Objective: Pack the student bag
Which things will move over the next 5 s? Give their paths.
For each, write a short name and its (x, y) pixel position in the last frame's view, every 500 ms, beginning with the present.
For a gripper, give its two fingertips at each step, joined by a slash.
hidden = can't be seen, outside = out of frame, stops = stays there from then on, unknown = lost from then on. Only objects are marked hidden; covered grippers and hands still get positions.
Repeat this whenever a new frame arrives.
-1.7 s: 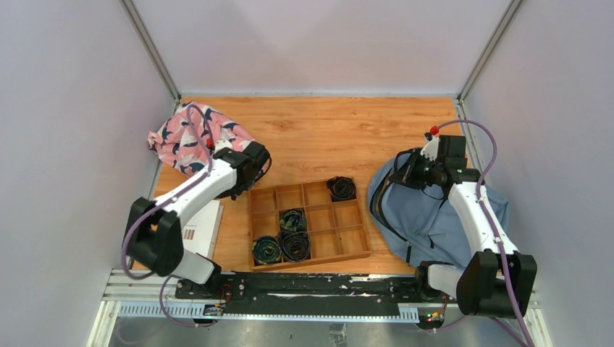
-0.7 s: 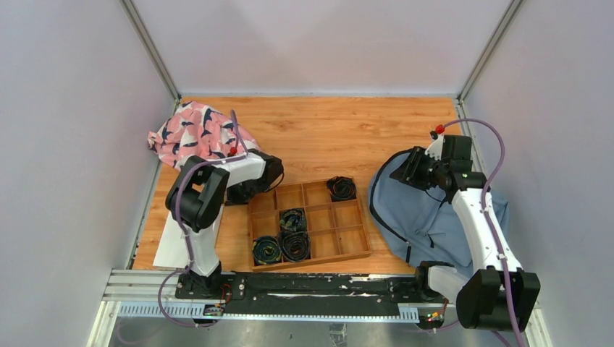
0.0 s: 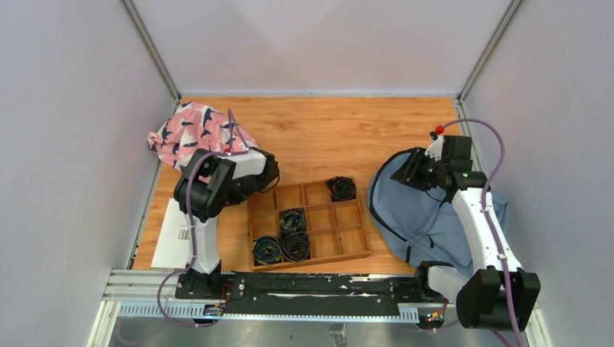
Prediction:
white book with coffee picture: (186, 234) (191, 227) (198, 217) (228, 186) (262, 157) (299, 135) (324, 127) (326, 133) (326, 135) (326, 137) (335, 131)
robot's left gripper: (209, 205)/(214, 205) (211, 202)/(211, 202) (212, 185)/(212, 185) (222, 148)/(222, 148) (251, 113)/(251, 113) (293, 101)/(293, 101) (319, 101)/(319, 101) (319, 101)/(319, 101) (316, 104)/(316, 104) (316, 107)/(316, 107) (312, 109)/(321, 106)
robot's right gripper: (392, 176)/(399, 180) (392, 177)/(399, 180) (392, 177)/(399, 180) (389, 171)/(402, 177) (371, 153)/(386, 157) (346, 151)/(360, 155) (351, 145)/(364, 150) (336, 147)/(351, 149) (313, 156)/(337, 151) (313, 154)/(336, 151) (323, 152)/(328, 152)

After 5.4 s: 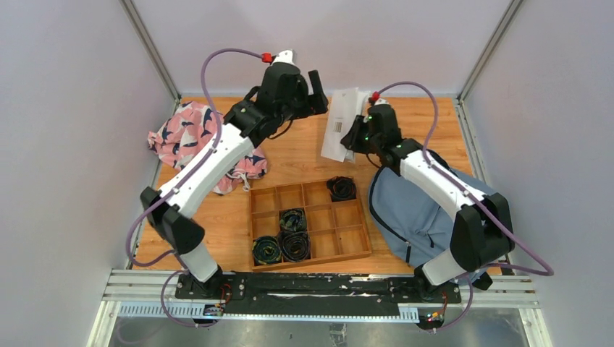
white book with coffee picture: (344, 125) (358, 117) (344, 122) (345, 120) (350, 119) (351, 117) (351, 115) (342, 119) (325, 132) (323, 137) (316, 140)
robot's left gripper: (296, 105)/(325, 99) (310, 132)/(330, 157) (317, 136)/(332, 162) (327, 132)/(337, 151) (327, 128)/(341, 153) (325, 125)/(339, 151) (294, 105)/(319, 129) (292, 114)/(307, 120) (299, 106)/(304, 110) (289, 109)/(294, 111) (301, 118)/(303, 119)
robot's right gripper: (343, 141)/(349, 142) (357, 126)/(359, 131) (351, 127)/(352, 132) (353, 127)/(353, 133) (354, 127)/(354, 132) (354, 128)/(355, 133) (354, 129)/(356, 133) (353, 132)/(354, 134) (337, 155)/(338, 154) (336, 159)/(336, 157) (328, 165)/(329, 163)

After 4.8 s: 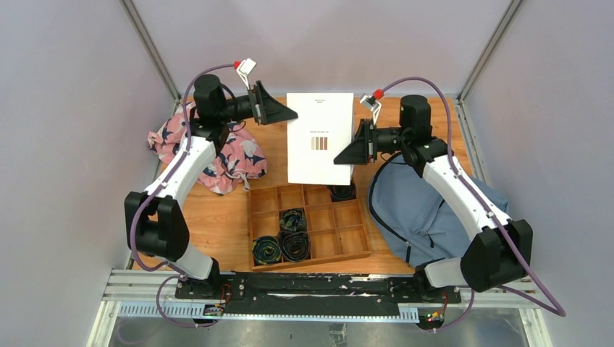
white book with coffee picture: (319, 138) (310, 144) (311, 131) (311, 130) (305, 129) (306, 134) (308, 139) (318, 136) (337, 127) (349, 117) (358, 107)
robot's left gripper: (293, 114)/(297, 114) (302, 118)/(303, 118) (300, 106)/(301, 109) (301, 118)/(306, 131) (296, 123)/(303, 136) (300, 130)/(305, 144) (300, 134)/(304, 148) (291, 120)/(305, 153) (271, 117)/(291, 139) (305, 144)/(308, 133) (326, 149)/(321, 132)
robot's right gripper: (334, 161)/(334, 159) (326, 164)/(326, 162) (346, 143)/(353, 143) (366, 129)/(367, 148) (347, 112)/(345, 136) (333, 108)/(330, 134) (310, 123)/(308, 144) (312, 134)/(312, 135) (344, 127)/(344, 128) (361, 115)/(362, 115) (362, 110)/(362, 111)

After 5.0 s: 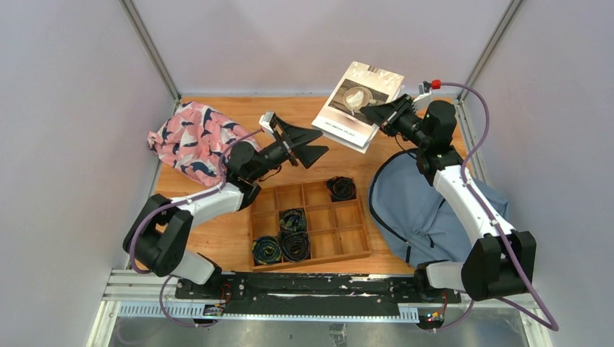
white book with coffee picture: (359, 106) (359, 105) (352, 108) (332, 107) (310, 104) (321, 122) (343, 146) (364, 167) (380, 174) (392, 183) (397, 188)
robot's left gripper: (327, 148)/(322, 131) (335, 143)/(329, 127) (338, 138)/(332, 123) (338, 131)/(335, 124) (302, 122)/(302, 116) (283, 128)/(291, 126) (292, 144)/(299, 143) (341, 172)/(347, 171) (367, 179)/(371, 176) (385, 184)/(390, 179) (391, 182)/(401, 170)
robot's right gripper: (362, 109)/(363, 110) (362, 107)/(362, 108) (356, 110)/(356, 111) (351, 118)/(351, 119) (364, 129)/(379, 141) (374, 175)/(388, 180) (396, 172)/(396, 172) (418, 171)/(418, 171) (409, 171)/(409, 171) (398, 171)/(398, 171) (391, 171)/(392, 171)

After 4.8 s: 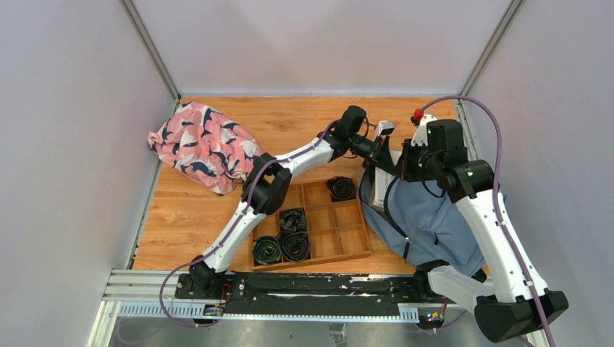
robot's left gripper: (393, 180)/(397, 174) (386, 183)/(397, 172) (371, 170)/(387, 165) (367, 176)/(383, 179) (378, 179)/(384, 179) (384, 183)/(397, 181) (359, 172)/(378, 173) (341, 159)/(362, 161) (356, 155)/(372, 154) (364, 160)/(380, 159) (389, 163)/(403, 161)
robot's right gripper: (394, 170)/(394, 170) (391, 170)/(392, 170) (388, 170)/(390, 170) (387, 169)/(388, 169) (385, 167)/(385, 167) stops

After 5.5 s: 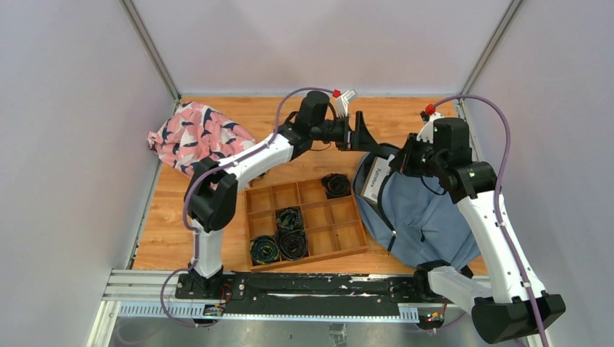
white book with coffee picture: (395, 191) hidden hidden hidden hidden (394, 172) (393, 172) (392, 172) (392, 172) (392, 172) hidden
blue backpack: (421, 208) (420, 207) (420, 205) (418, 192) (415, 178) (410, 162) stops
robot's left gripper: (367, 149)/(380, 149) (333, 156)/(352, 158) (356, 145)/(373, 151) (368, 155)/(380, 160) (372, 155)/(372, 155) (373, 166)/(373, 166) (380, 161)/(381, 161) (382, 164)/(387, 166) (341, 134)/(352, 134) (351, 151)/(357, 150) (359, 153)/(359, 153)
robot's right gripper: (391, 163)/(391, 163) (369, 160)/(374, 161) (406, 161)/(430, 169) (439, 217)/(457, 230) (434, 197)/(446, 207) (418, 142)/(434, 151) (426, 173)/(442, 181) (414, 171)/(429, 179) (410, 171)/(424, 178) (422, 195)/(436, 205) (415, 189)/(426, 197)

